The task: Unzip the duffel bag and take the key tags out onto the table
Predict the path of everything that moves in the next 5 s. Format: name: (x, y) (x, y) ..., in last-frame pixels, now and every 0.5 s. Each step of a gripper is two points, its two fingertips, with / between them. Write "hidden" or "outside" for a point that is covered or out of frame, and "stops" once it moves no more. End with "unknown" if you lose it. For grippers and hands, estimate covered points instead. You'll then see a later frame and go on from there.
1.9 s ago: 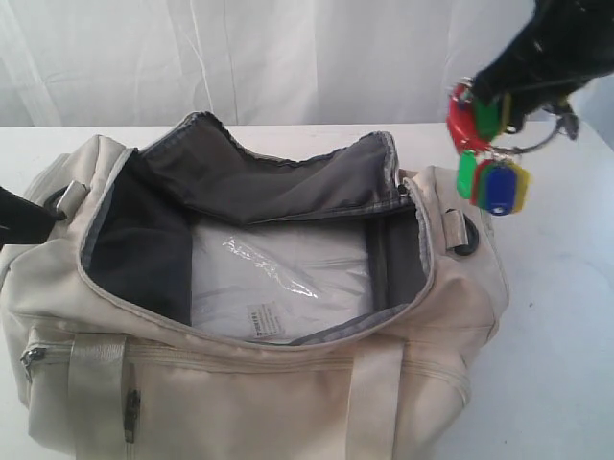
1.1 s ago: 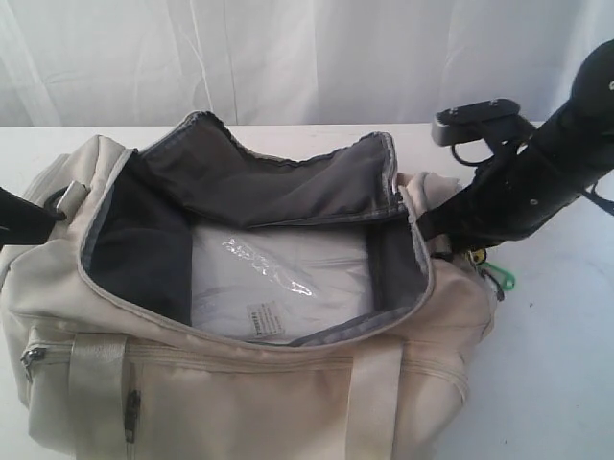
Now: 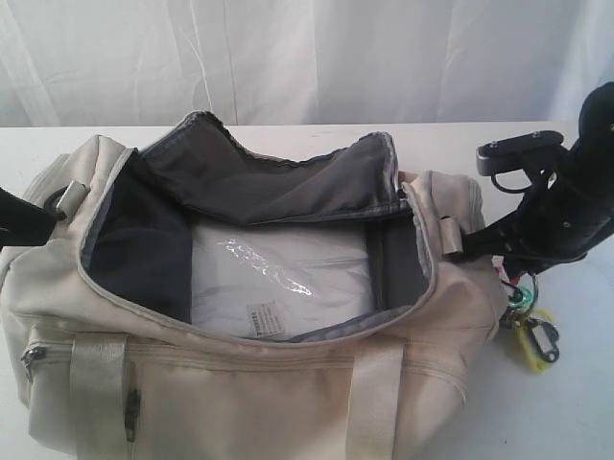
robot's left gripper: (44, 228)/(47, 230) (44, 228)/(47, 230) (44, 228)/(47, 230) (44, 230)/(47, 231) (45, 206)/(49, 207) (44, 186)/(48, 188) (20, 197)/(24, 199) outside outside outside outside
robot's right gripper: (508, 273)/(525, 269) (498, 301)/(514, 298) (491, 290)/(535, 283) (535, 249)/(579, 242) outside outside stops

